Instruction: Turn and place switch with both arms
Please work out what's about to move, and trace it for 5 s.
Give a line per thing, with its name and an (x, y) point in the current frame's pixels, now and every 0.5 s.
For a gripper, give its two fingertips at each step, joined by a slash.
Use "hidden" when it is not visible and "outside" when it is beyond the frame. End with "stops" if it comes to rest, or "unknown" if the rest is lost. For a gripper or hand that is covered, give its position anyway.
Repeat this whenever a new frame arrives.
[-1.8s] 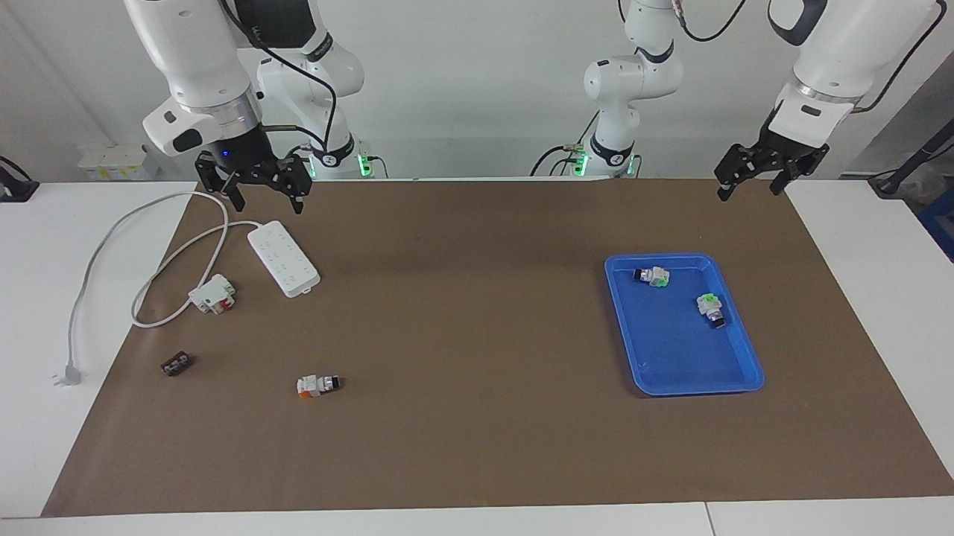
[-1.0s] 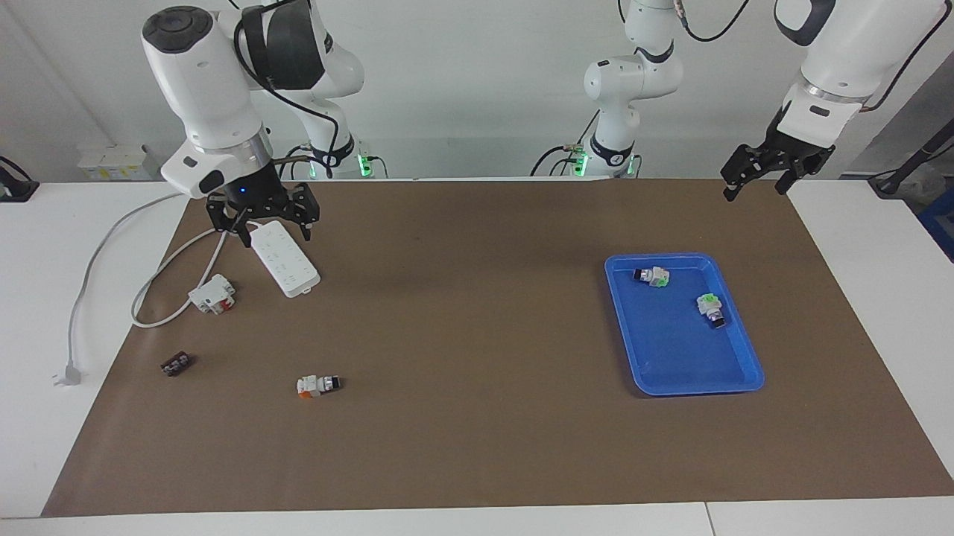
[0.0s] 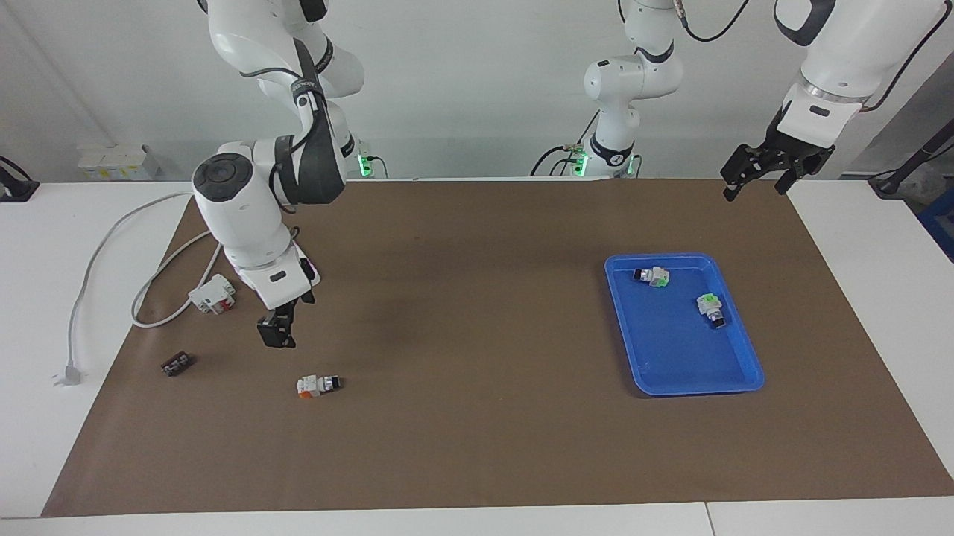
white and orange switch with black knob: (317, 386) (317, 386) (317, 386) (317, 386) (317, 386) (317, 386) (319, 386) (319, 384) (319, 384) (322, 381) (349, 361)
robot's left gripper: (731, 197)/(779, 190) (727, 196)/(775, 190) (723, 196)/(771, 190) (717, 198)/(766, 192) (713, 199)/(761, 194) (707, 198)/(754, 193) (706, 197)/(754, 193) (710, 203)/(758, 199) (690, 203)/(734, 203) (678, 204)/(719, 206) (654, 202)/(686, 208)
robot's right gripper: (291, 345)/(308, 305) (298, 358)/(302, 318) (311, 375)/(304, 336) (318, 388)/(307, 351) (318, 400)/(309, 363) (309, 403)/(308, 364) (306, 400)/(309, 361) (316, 400)/(318, 367) (316, 402)/(317, 370) (314, 396)/(315, 382) (348, 376)/(348, 362)

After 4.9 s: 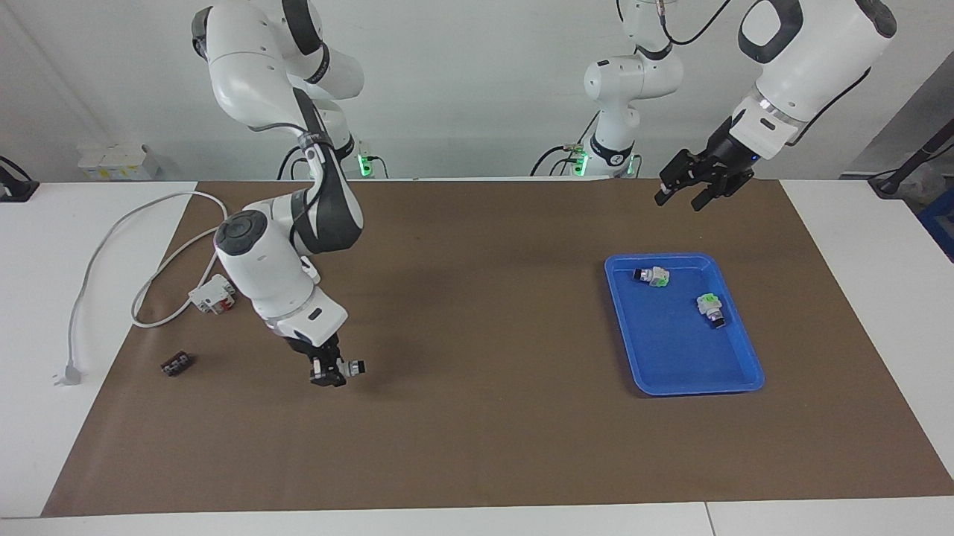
white and orange switch with black knob: (344, 369) (377, 311) (406, 272) (433, 236) (441, 222) stops
robot's left gripper: (659, 202)/(694, 206) (609, 207)/(626, 214) (553, 221)/(562, 225) (507, 224)/(512, 226) (489, 223)/(491, 223) (473, 215)/(475, 214) (455, 210)/(457, 209) stops
robot's right gripper: (341, 383)/(341, 369) (374, 316)/(372, 302) (401, 275)/(399, 260) (431, 246)/(428, 232) (440, 235)/(438, 221) stops

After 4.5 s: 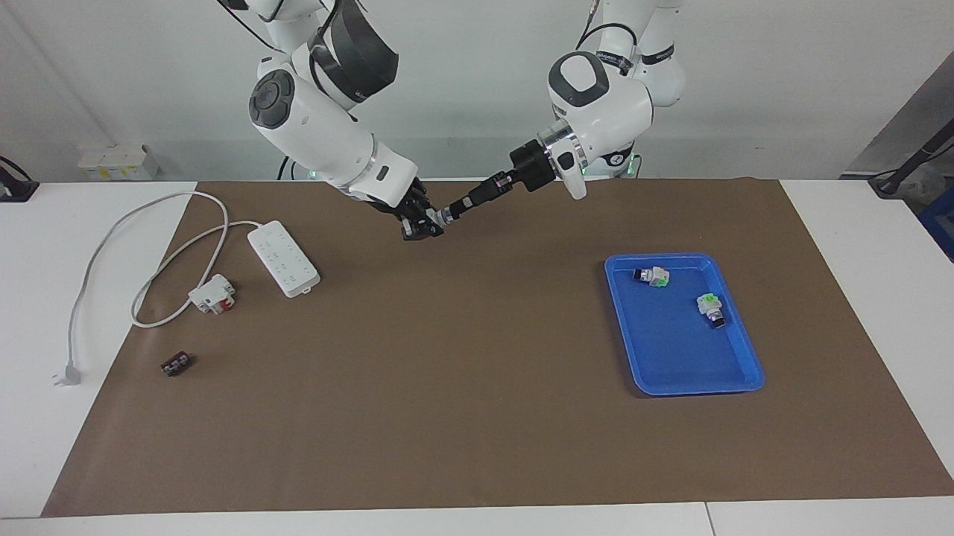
white and orange switch with black knob: (438, 217) (438, 218) (438, 219) (438, 219) (437, 217) (437, 216) (437, 216) (435, 214) (432, 214) (445, 227) (485, 253)
robot's left gripper: (452, 212)/(453, 211) (452, 212)/(453, 211) (453, 211)/(454, 213) (453, 211)/(455, 213) (452, 211)/(455, 215) (452, 209)/(455, 213) (451, 208)/(454, 213) (450, 208)/(453, 213) (443, 203)/(446, 208) (457, 217)/(459, 221) (495, 238)/(499, 241)
robot's right gripper: (438, 233)/(436, 218) (438, 233)/(436, 218) (439, 233)/(436, 219) (439, 234)/(437, 219) (437, 234)/(436, 220) (437, 232)/(435, 218) (436, 231)/(434, 217) (434, 231)/(433, 216) (432, 242)/(428, 203) (427, 244)/(425, 204) (379, 261)/(397, 218)

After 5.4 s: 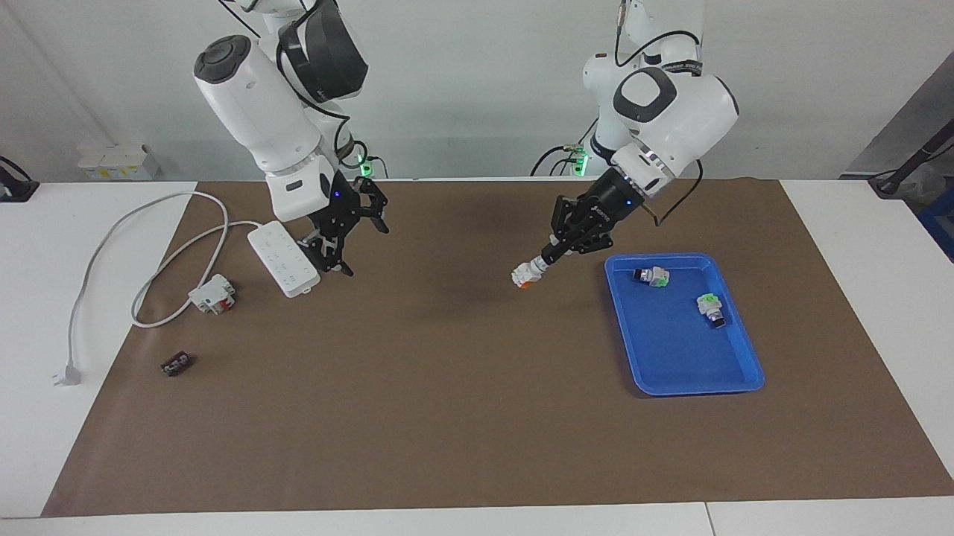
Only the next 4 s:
white and orange switch with black knob: (529, 271) (565, 265) (622, 264) (662, 265) (672, 273) (657, 282) (642, 283) stops
robot's left gripper: (545, 257)/(549, 259) (573, 249)/(578, 251) (634, 249)/(639, 249) (679, 249)/(684, 249) (681, 260)/(685, 260) (689, 267)/(706, 265) (698, 265)/(731, 261) (712, 226)/(758, 222) (718, 204)/(766, 201)
robot's right gripper: (350, 272)/(383, 234) (320, 276)/(367, 248) (301, 274)/(353, 255) (242, 253)/(297, 245) (201, 225)/(255, 227) (219, 206)/(273, 210) (227, 206)/(281, 210) (239, 206)/(292, 208) (240, 202)/(294, 205)

